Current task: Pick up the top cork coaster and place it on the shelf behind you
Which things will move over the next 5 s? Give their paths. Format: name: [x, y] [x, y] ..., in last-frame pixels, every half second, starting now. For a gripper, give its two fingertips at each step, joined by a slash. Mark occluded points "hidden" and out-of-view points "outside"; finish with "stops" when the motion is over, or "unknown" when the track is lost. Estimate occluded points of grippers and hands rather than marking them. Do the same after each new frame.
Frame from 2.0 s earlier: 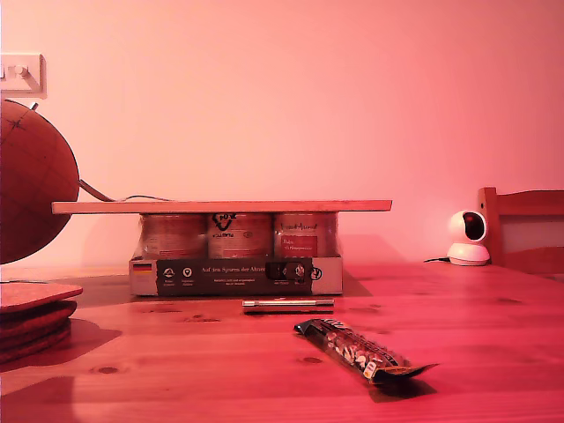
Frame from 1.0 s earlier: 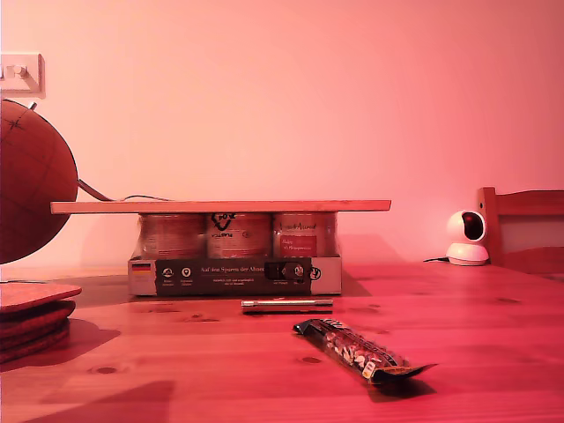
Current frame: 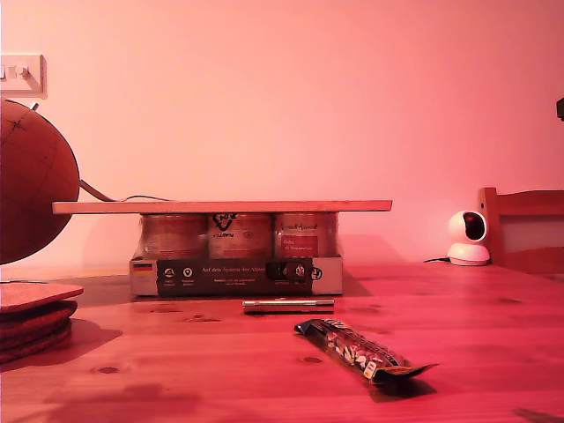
square cork coaster: [24, 295] [24, 295] [24, 295] [25, 294] [26, 293] [27, 293] [28, 294] [30, 291] [26, 256] [48, 201] [154, 152]
black robot gripper: outside [4, 252]/[0, 260] [8, 269]/[0, 280] [7, 290]/[0, 299] [6, 294]/[0, 303] [15, 284]/[4, 298] [31, 290]/[19, 303] [38, 286]/[29, 295] [36, 229]/[31, 234] [56, 162]/[51, 167] [146, 100]/[143, 106]

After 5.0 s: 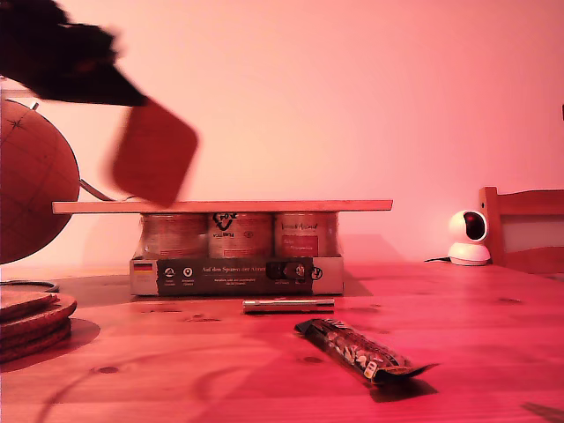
square cork coaster: [154, 152] [207, 152] [247, 156] [259, 170] [252, 195] [257, 194] [271, 197] stops
black robot gripper: [146, 100]/[143, 106] [175, 121]/[171, 127] [212, 145]/[208, 151] [230, 166]/[228, 173] [226, 191]/[224, 197] [232, 189]/[229, 197] [248, 176]/[236, 204] [246, 173]/[224, 202] [217, 124]/[198, 147] [194, 59]/[176, 60] [141, 26]/[137, 30]

